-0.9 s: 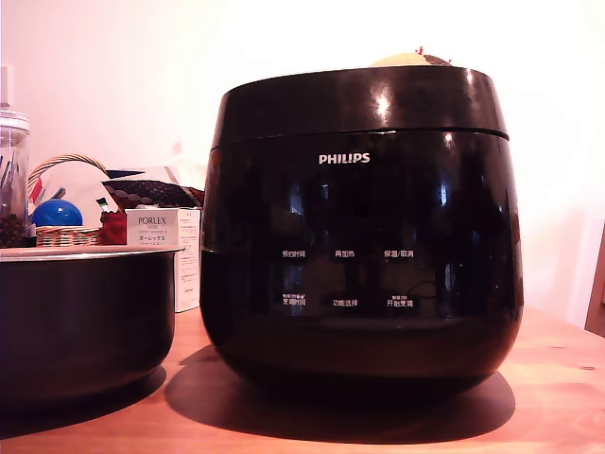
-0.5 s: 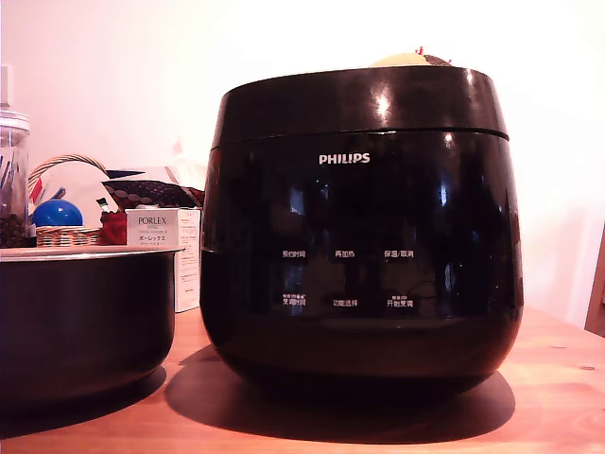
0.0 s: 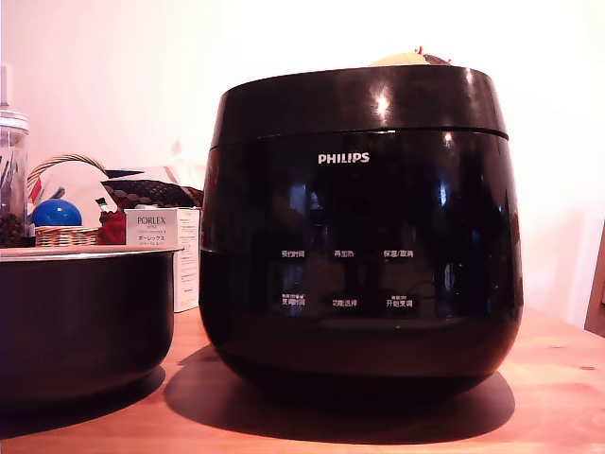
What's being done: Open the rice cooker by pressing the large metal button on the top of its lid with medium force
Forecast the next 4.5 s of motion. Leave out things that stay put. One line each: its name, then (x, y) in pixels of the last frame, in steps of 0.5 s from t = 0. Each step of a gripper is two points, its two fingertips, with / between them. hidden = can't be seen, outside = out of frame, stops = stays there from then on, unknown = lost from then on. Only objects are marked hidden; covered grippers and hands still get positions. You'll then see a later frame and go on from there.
black rice cooker lid: (359, 107) (359, 107) (359, 107) (359, 107) (359, 107) (359, 107) (359, 107) (359, 108) (358, 78) (359, 64)
black robot gripper: outside outside (164, 5)/(161, 1) outside (334, 48)/(336, 43) (350, 72)/(350, 67) (354, 83)/(354, 78) (360, 84)/(360, 79) outside outside

